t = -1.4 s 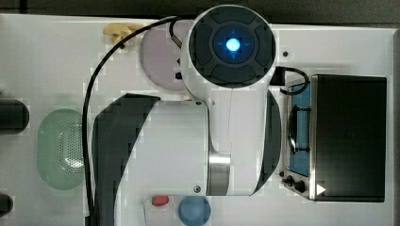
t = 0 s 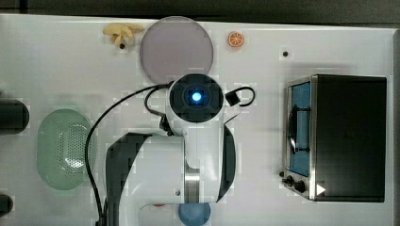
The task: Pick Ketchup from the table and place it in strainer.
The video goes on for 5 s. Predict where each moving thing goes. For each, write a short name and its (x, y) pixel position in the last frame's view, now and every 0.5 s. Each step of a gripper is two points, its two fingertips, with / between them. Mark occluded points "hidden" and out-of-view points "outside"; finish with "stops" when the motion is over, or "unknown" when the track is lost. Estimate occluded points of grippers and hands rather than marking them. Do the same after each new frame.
red ketchup bottle: hidden hidden (192, 127) (193, 126) (194, 124) (193, 121) (175, 112) (111, 117) (91, 129) (71, 140) (73, 143)
robot gripper: (180, 111)/(214, 107) (182, 124)/(212, 115) (184, 131)/(209, 122) (185, 128)/(205, 126) (186, 125)/(201, 130) (183, 122)/(199, 127) (163, 115)/(181, 123) (99, 120)/(119, 126) (80, 130)/(97, 137) (61, 139)/(76, 149) (57, 138)/(79, 152)

